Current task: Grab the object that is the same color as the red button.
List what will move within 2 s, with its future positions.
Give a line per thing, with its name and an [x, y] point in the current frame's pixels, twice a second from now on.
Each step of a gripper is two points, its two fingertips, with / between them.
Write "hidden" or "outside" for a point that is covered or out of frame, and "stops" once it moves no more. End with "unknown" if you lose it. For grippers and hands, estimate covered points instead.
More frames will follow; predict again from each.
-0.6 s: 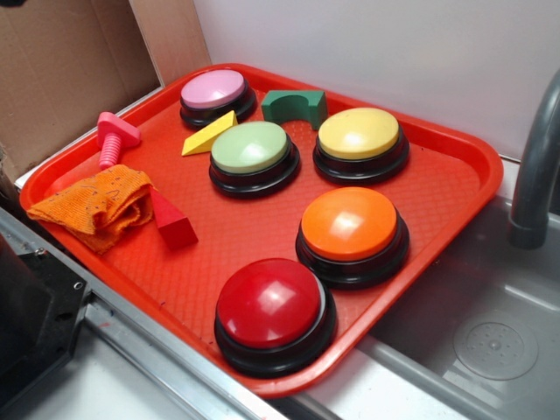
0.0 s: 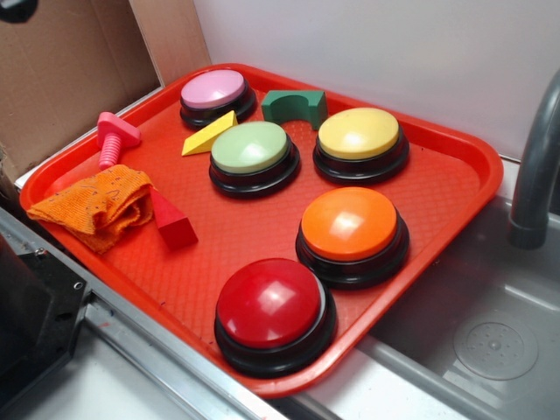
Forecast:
robot's right gripper: outside/[25, 16] [34, 77]/[108, 73] [103, 162]/[179, 145] [142, 225]/[211, 205] [166, 245]/[221, 225]

